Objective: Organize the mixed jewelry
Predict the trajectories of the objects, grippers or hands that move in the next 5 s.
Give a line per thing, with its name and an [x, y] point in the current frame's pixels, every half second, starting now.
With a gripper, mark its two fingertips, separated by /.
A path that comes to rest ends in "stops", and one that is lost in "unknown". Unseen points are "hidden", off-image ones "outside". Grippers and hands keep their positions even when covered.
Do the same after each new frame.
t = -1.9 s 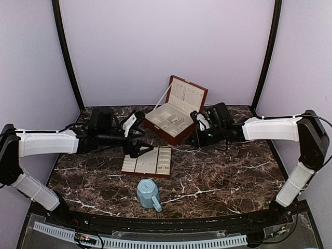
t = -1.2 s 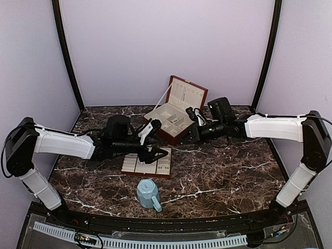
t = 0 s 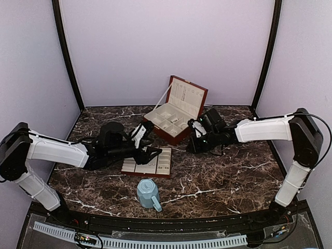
small gold ring: [218, 153] [218, 153] [218, 153] [218, 153] [218, 153] [212, 146] [190, 124] [169, 117] [162, 123] [160, 127] [160, 129]
robot's left gripper: [154, 141]/[161, 151] [149, 137]/[159, 146] [146, 137]/[156, 144] [146, 137]/[156, 144] [146, 137]/[156, 144] [142, 131]/[154, 139] [144, 119]/[155, 132] [155, 121]/[164, 139] [159, 125]/[165, 137] [160, 125]/[164, 134] [161, 127]/[163, 133]
robot's right gripper: [186, 150]/[189, 150] [211, 144]/[216, 144] [219, 150]/[223, 150] [218, 151]/[221, 152] [218, 151]/[218, 151] [213, 147]/[213, 147] [191, 120]/[191, 120] [169, 116]/[169, 117] [163, 121]/[163, 122] [161, 127]/[161, 127] [161, 128]/[161, 128]

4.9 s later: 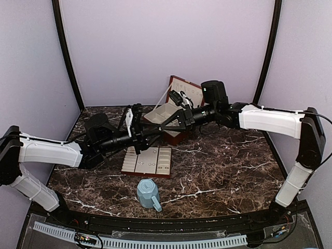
small gold ring: [160, 129] [160, 129] [160, 128] [160, 128] [160, 128] [156, 130] [141, 131] hidden hidden hidden hidden
robot's left gripper: [161, 126]/[164, 133] [161, 126]/[164, 134] [161, 127]/[164, 133] [161, 128]/[163, 132] [161, 128]/[163, 132] [158, 132]/[160, 135] [142, 131]/[144, 134] [133, 137]/[135, 140] [135, 142]/[137, 145] [137, 148]/[138, 151] [139, 153]/[139, 156]
robot's right gripper: [161, 128]/[161, 128] [161, 128]/[161, 128] [161, 127]/[161, 128] [161, 127]/[161, 128] [161, 128]/[161, 128] [164, 124]/[166, 127] [170, 119]/[173, 122] [171, 121]/[174, 124] [176, 125]/[179, 128] [181, 123]/[184, 127] [188, 123]/[191, 126]

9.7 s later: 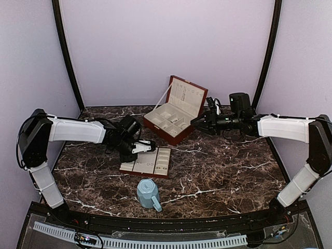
robot's left gripper: [135, 154]/[135, 157] [135, 155]/[135, 158] [135, 156]/[135, 158] [135, 156]/[135, 158] [135, 156]/[135, 157] [137, 152]/[137, 153] [150, 137]/[150, 138] [161, 140]/[161, 141] [161, 142]/[161, 142] stops
robot's right gripper: [191, 123]/[195, 127] [191, 123]/[195, 127] [191, 123]/[195, 127] [191, 123]/[195, 127] [191, 123]/[195, 127] [192, 123]/[195, 127] [171, 135]/[174, 139] [165, 136]/[168, 137] [163, 136]/[166, 135] [161, 138]/[163, 138] [161, 139]/[162, 139]

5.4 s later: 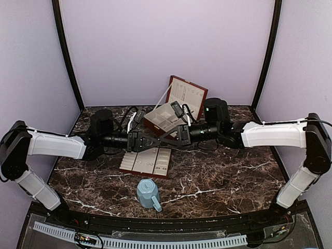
small gold ring: [159, 139] [158, 139] [165, 133] [165, 134] hidden hidden hidden hidden hidden hidden hidden
flat cream-lined jewelry tray: [146, 161] [146, 161] [146, 161] [146, 161] [146, 161] [146, 161] [149, 161] [159, 165] [170, 168] stops
robot's left gripper: [160, 143]/[160, 143] [159, 144]/[159, 144] [156, 145]/[157, 146] [127, 137]/[135, 135] [122, 155]/[131, 151] [119, 159]/[129, 156] [124, 163]/[129, 161] [134, 165]/[138, 165] [146, 163]/[151, 164] [149, 134]/[155, 133] [165, 144]/[169, 143]
robot's right gripper: [160, 140]/[160, 140] [160, 140]/[160, 140] [165, 129]/[166, 129] [168, 130]/[168, 129] [158, 141]/[158, 140] [153, 143]/[154, 143] [154, 145]/[154, 144] [166, 150]/[166, 150] [178, 153]/[178, 152] [177, 142]/[178, 142] [176, 137]/[176, 136]

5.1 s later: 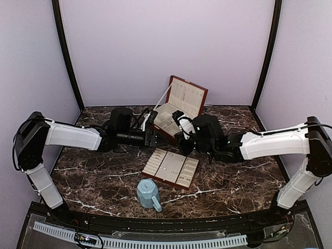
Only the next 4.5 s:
robot's left gripper: [167, 143]/[170, 142] [169, 142]/[172, 141] [171, 141]/[172, 141] [172, 140]/[172, 140] [164, 145]/[164, 145] [166, 139]/[166, 140] [168, 140]/[168, 140] [168, 141]/[168, 141] [168, 140]/[169, 141] [156, 140]/[161, 148]
robot's right gripper: [175, 136]/[175, 136] [174, 138]/[174, 138] [174, 138]/[174, 138] [175, 137]/[180, 134] [179, 127]/[190, 126] [165, 132]/[172, 135] [166, 135]/[170, 137] [167, 136]/[169, 137] [168, 135]/[169, 136] [176, 136]/[178, 136]

